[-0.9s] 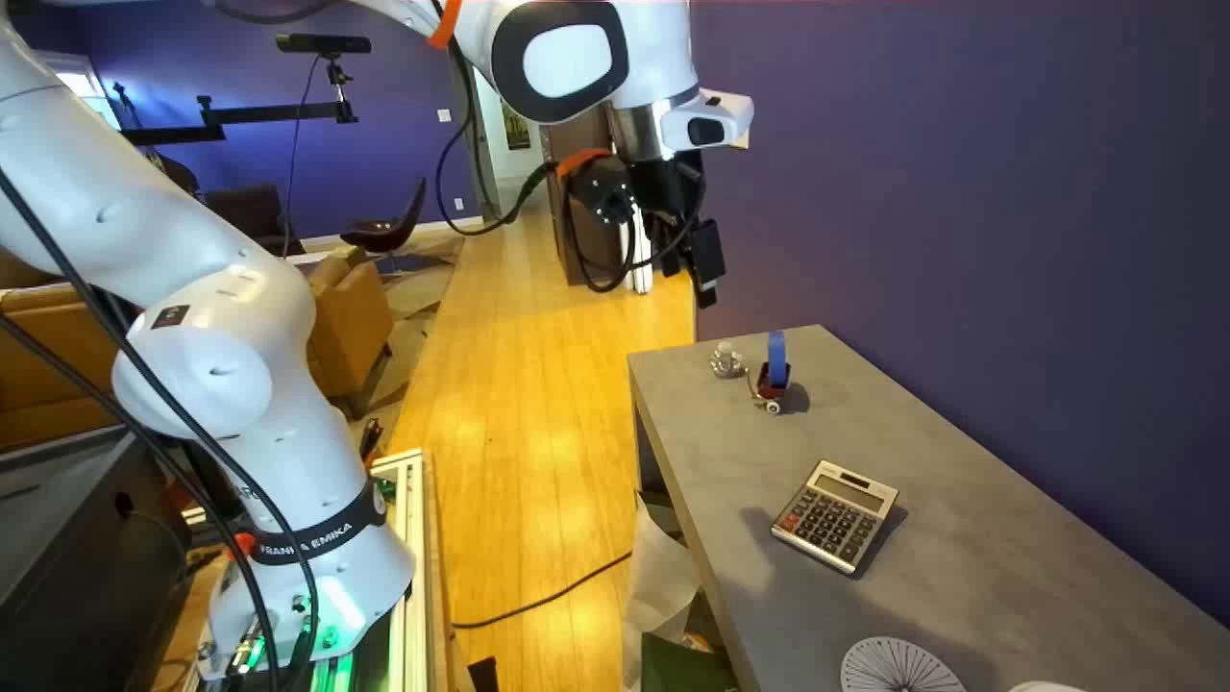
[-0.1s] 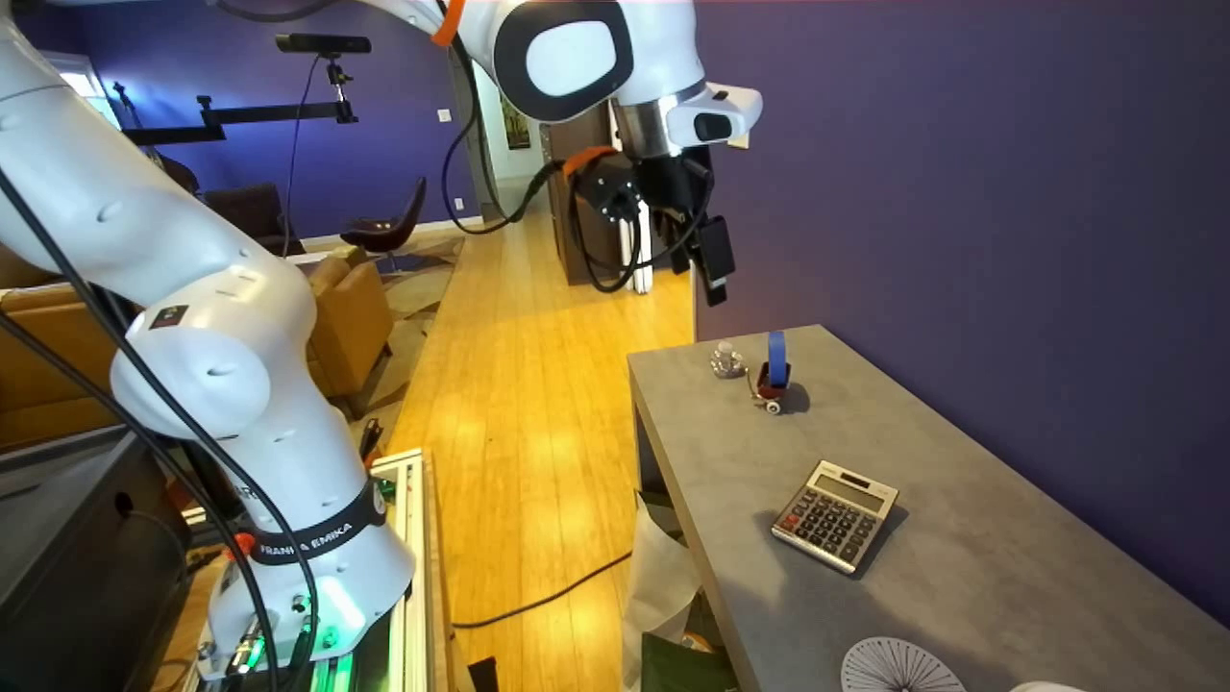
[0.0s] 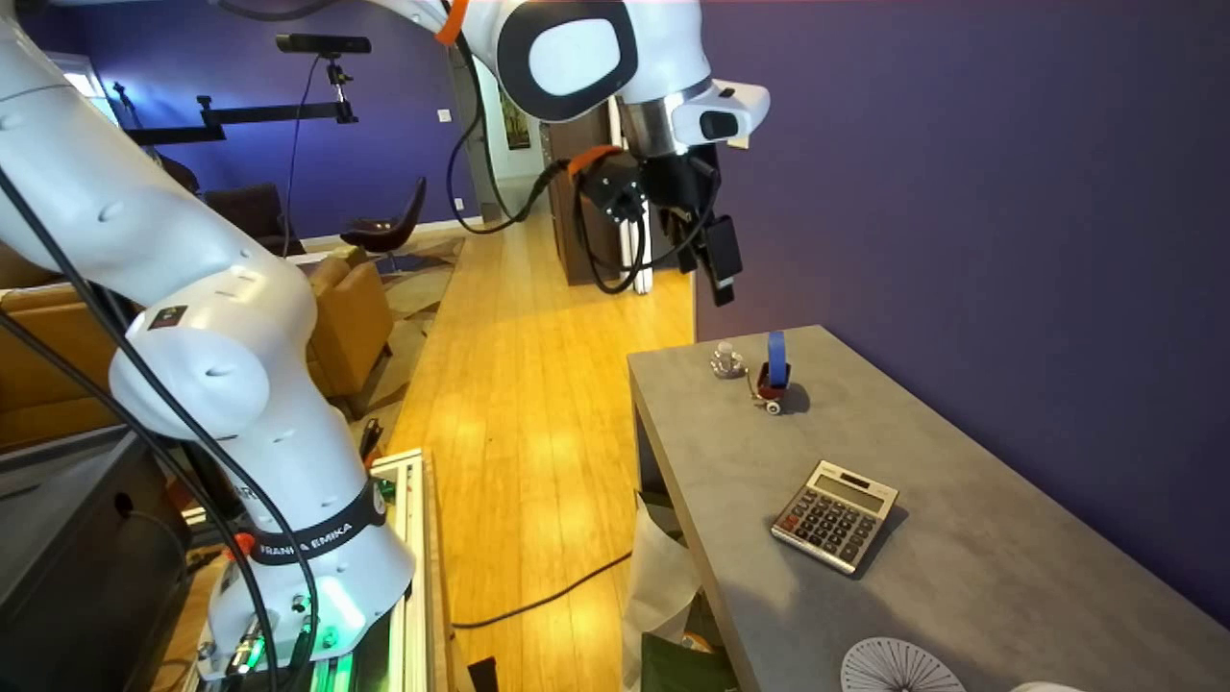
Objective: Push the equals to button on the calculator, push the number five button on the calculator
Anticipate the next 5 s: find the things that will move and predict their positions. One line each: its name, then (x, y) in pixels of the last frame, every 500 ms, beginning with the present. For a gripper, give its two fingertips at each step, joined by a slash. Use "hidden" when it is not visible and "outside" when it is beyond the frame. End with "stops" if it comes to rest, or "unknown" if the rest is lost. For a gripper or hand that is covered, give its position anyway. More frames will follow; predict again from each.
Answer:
gripper: (726, 302)/(693, 273) (804, 356)/(773, 322) (818, 443)/(806, 428) (813, 474)/(813, 473) (822, 487)/(822, 487) (820, 490)/(819, 489) (835, 501)/(835, 501) (857, 520)/(856, 519) (865, 536)/(864, 536) stops

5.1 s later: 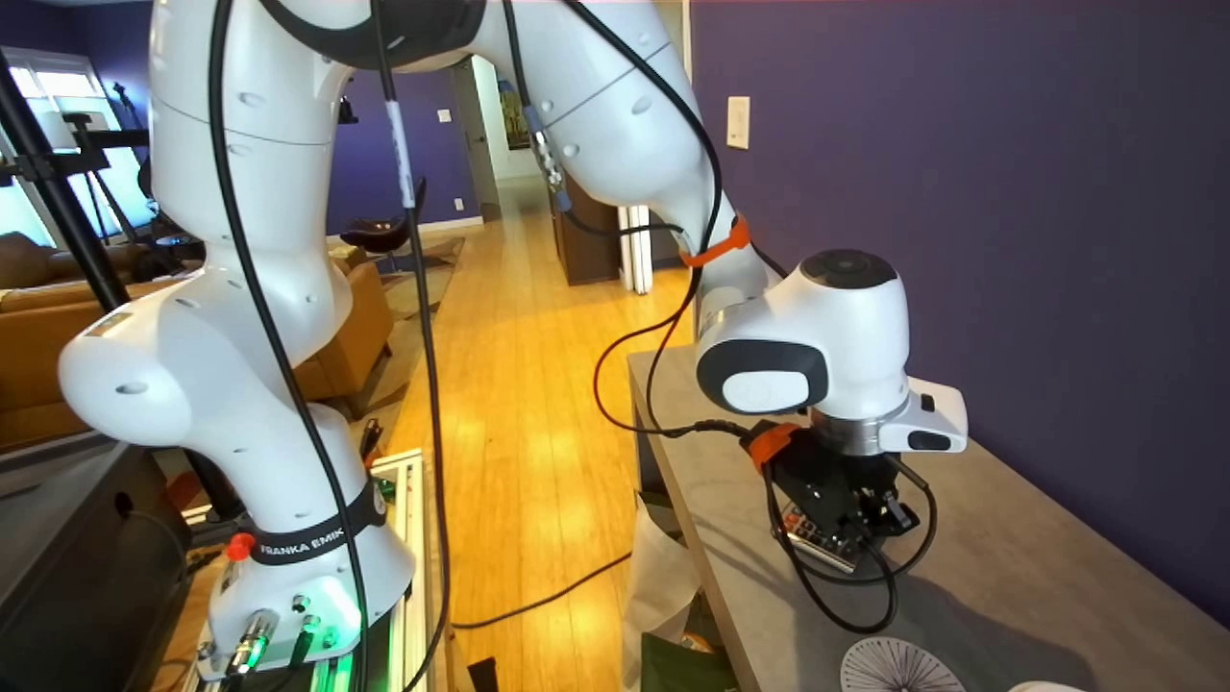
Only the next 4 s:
gripper: (865, 538)/(865, 537) (860, 522)/(860, 522) (838, 525)/(837, 524) (833, 515)/(832, 515) (829, 515)/(828, 515) (828, 517)/(828, 516) (833, 512)/(833, 511) (845, 499)/(836, 490) (837, 500)/(799, 462)

